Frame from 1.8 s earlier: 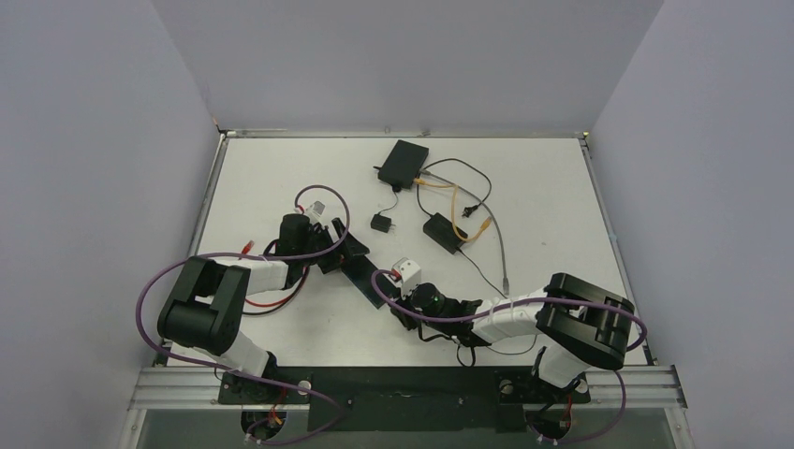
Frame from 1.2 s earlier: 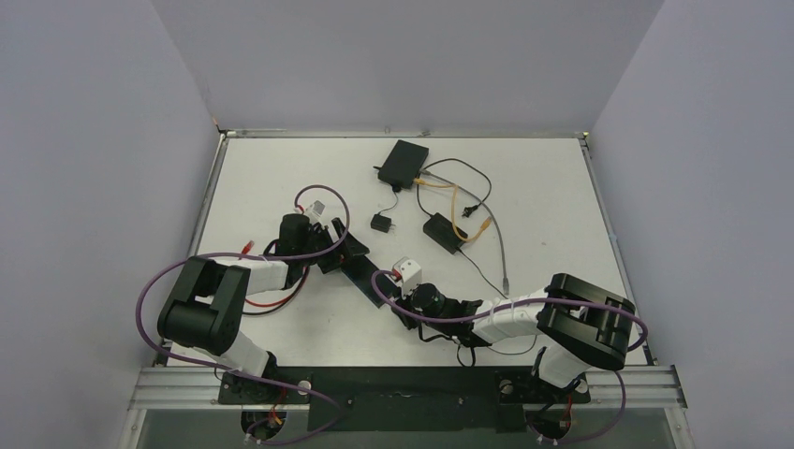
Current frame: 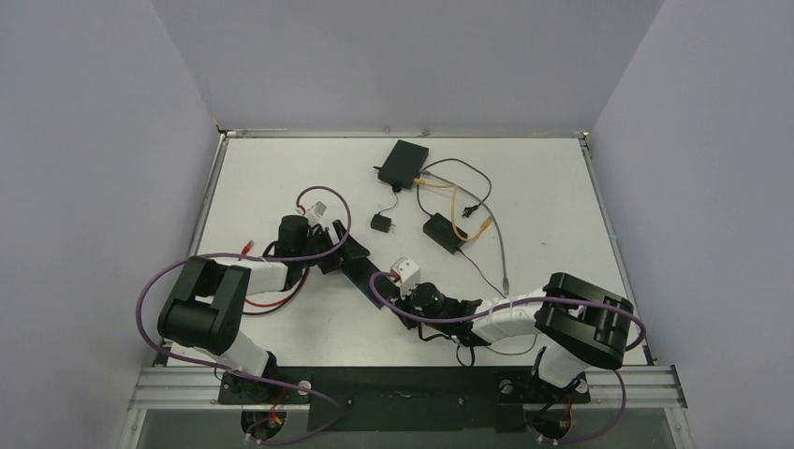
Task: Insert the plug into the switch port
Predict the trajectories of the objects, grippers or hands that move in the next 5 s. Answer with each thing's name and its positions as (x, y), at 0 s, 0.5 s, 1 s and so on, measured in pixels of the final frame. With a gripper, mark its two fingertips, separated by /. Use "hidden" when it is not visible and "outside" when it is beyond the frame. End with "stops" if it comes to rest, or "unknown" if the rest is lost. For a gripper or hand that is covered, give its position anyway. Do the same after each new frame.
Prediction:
black network switch: (365, 279) (365, 283) (365, 286) (364, 295) (365, 304) (368, 308) (369, 311) (371, 314) (375, 313) stops
robot's left gripper: (351, 261)/(368, 252) (351, 265)/(370, 259) (345, 272)/(366, 268) (344, 279)/(365, 277) (343, 286)/(363, 287) (344, 299)/(364, 300) (344, 303)/(365, 304) (343, 309)/(367, 309) (329, 310)/(357, 305) (325, 297)/(352, 289) (326, 287)/(353, 280)
robot's right gripper: (392, 307)/(395, 304) (393, 308)/(395, 305) (394, 307)/(396, 304) (389, 318)/(390, 315) (391, 324)/(393, 321) (400, 323)/(401, 320) (403, 322)/(404, 319) (407, 324)/(408, 321) (409, 326)/(410, 323) (411, 328)/(414, 323) (412, 297)/(432, 278)

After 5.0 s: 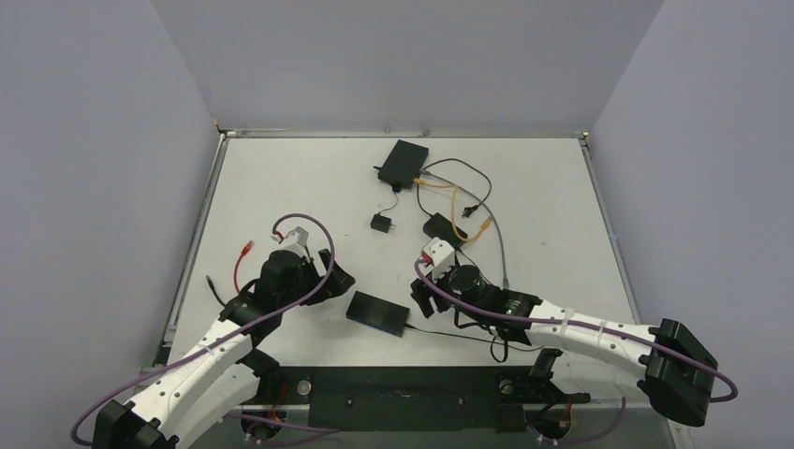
thin black power cord with plug: (500, 318) (500, 318) (500, 318) (500, 318) (500, 318) (500, 318) (500, 318) (500, 318) (498, 315) (495, 310) (489, 302)
robot's left gripper: (326, 286)/(353, 278) (312, 261)/(341, 251) (308, 259)/(336, 248) (311, 264)/(339, 254) (314, 269)/(341, 259) (319, 267)/(345, 258) (353, 275)/(375, 271) (369, 275)/(391, 273) (371, 281)/(393, 279) (368, 287)/(390, 286) (367, 289)/(389, 287)
robot's right gripper: (413, 293)/(433, 275) (422, 243)/(461, 235) (423, 214)/(461, 211) (413, 200)/(446, 196) (386, 235)/(411, 222) (395, 284)/(414, 271) (406, 337)/(420, 323) (405, 354)/(415, 344) (399, 345)/(407, 338) (404, 326)/(411, 321) (403, 309)/(410, 305)

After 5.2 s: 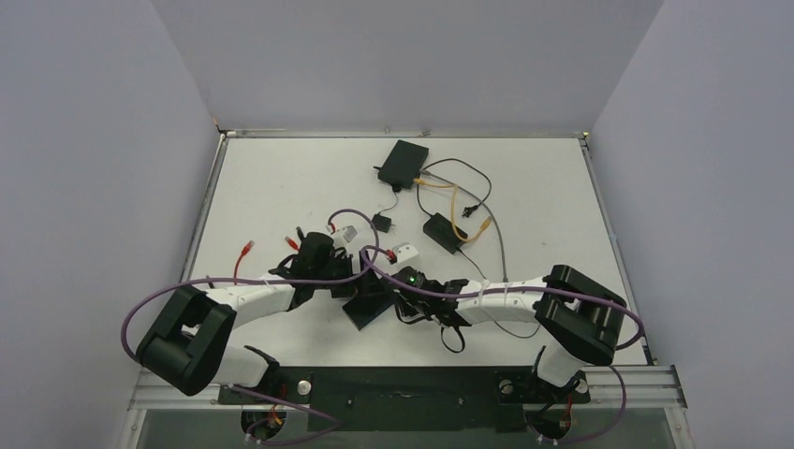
black ethernet cable: (268, 287) (268, 287) (268, 287) (268, 287) (268, 287) (271, 287) (279, 289) (290, 295) (301, 301) (312, 295) (327, 296)
red ethernet cable: (270, 277) (270, 277) (270, 277) (270, 277) (270, 277) (273, 276) (282, 277) (292, 280) (302, 284) stops
robot's left gripper: (363, 291)/(385, 289) (346, 285)/(370, 280) (316, 263)/(344, 253) (289, 269)/(319, 255) (292, 282)/(320, 268) (303, 272)/(320, 264) (318, 266)/(324, 264) (331, 264)/(333, 263) (333, 272)/(335, 272) (344, 257)/(346, 257) (358, 276)/(359, 276)
robot's right gripper: (400, 300)/(407, 296) (397, 290)/(405, 287) (405, 284)/(419, 278) (416, 291)/(430, 284) (417, 294)/(431, 287) (416, 294)/(430, 287) (417, 295)/(431, 288) (417, 295)/(430, 289) (415, 294)/(429, 287) (414, 291)/(428, 285) (406, 274)/(420, 268)

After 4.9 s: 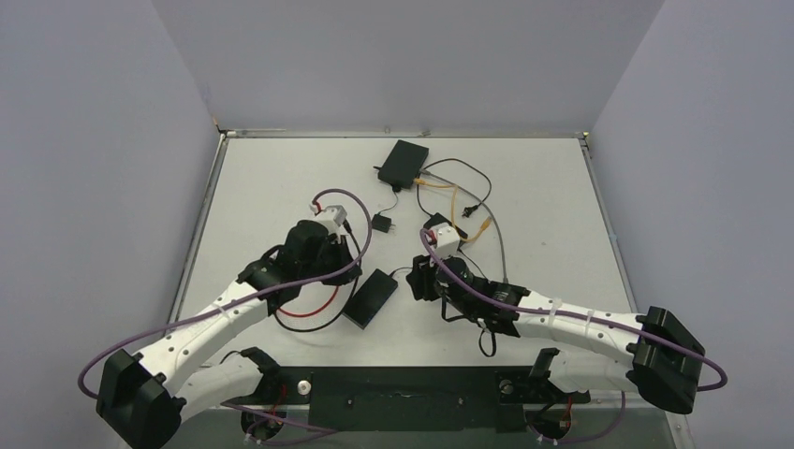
black ethernet cable: (326, 295) (334, 305) (340, 307) (344, 310) (347, 312) (350, 315) (374, 308) (407, 281) (433, 288) (453, 307) (444, 309)
robot's left gripper: (358, 270)/(360, 270) (365, 287)/(366, 287) (372, 290)/(374, 291) (374, 292)/(375, 293) (375, 292)/(376, 293) (371, 289)/(379, 295) (351, 270)/(367, 277) (338, 265)/(357, 270) (338, 265)/(358, 269) (342, 266)/(363, 270) (367, 276)/(383, 284)
robot's right gripper: (408, 277)/(423, 271) (388, 260)/(403, 255) (371, 255)/(388, 250) (365, 253)/(381, 249) (366, 249)/(372, 247) (368, 252)/(371, 252) (383, 249)/(386, 247) (411, 218)/(414, 216) (439, 241)/(443, 238) (422, 279)/(424, 275) (407, 302)/(408, 297)

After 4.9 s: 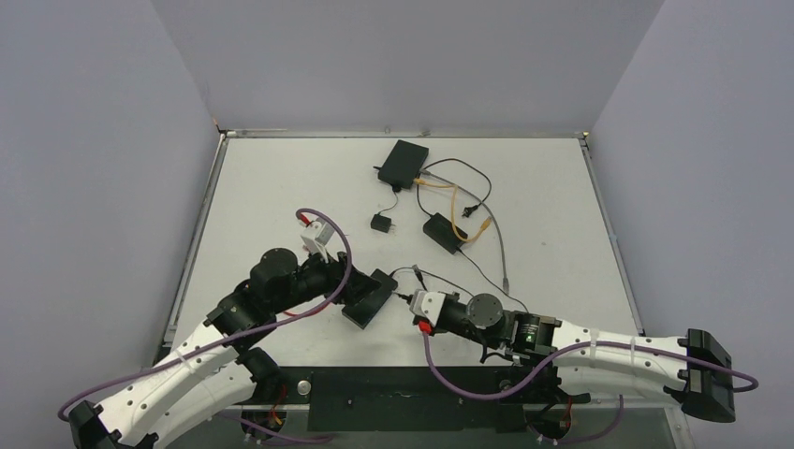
black ethernet cable: (444, 309) (440, 310) (438, 311) (439, 311) (439, 311) (439, 309) (439, 297) stops
robot's left gripper: (364, 274)/(381, 282) (380, 290)/(393, 295) (384, 296)/(395, 298) (387, 297)/(394, 296) (391, 297)/(394, 297) (392, 298)/(393, 298) (391, 298)/(392, 298) (389, 300)/(390, 300) stops
robot's right gripper: (408, 301)/(409, 296) (403, 304)/(405, 299) (404, 302)/(405, 298) (402, 300)/(403, 296) (402, 298)/(404, 295) (402, 299)/(404, 295) (404, 305)/(409, 291) (404, 306)/(410, 289) (396, 314)/(401, 297) stops

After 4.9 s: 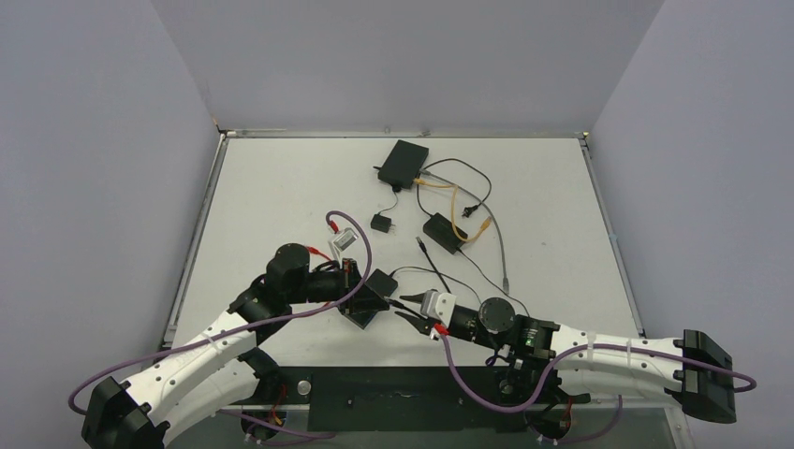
black ethernet cable: (438, 291) (438, 291) (439, 291) (468, 285) (502, 272) (496, 304) (487, 313) (474, 316) (463, 318) stops
robot's left gripper: (388, 303)/(389, 304) (388, 303)/(389, 304) (386, 300)/(390, 304) (370, 287)/(379, 291) (357, 280)/(368, 280) (348, 283)/(361, 281) (342, 290)/(356, 287) (345, 303)/(359, 300) (350, 310)/(363, 306) stops
robot's right gripper: (395, 310)/(399, 297) (396, 306)/(398, 300) (396, 305)/(398, 299) (426, 270)/(430, 265) (474, 239)/(480, 235) (434, 287)/(437, 282) (408, 313)/(411, 308) (397, 327)/(400, 323) (384, 329)/(387, 324) (387, 331)/(390, 326) (389, 333)/(392, 328)

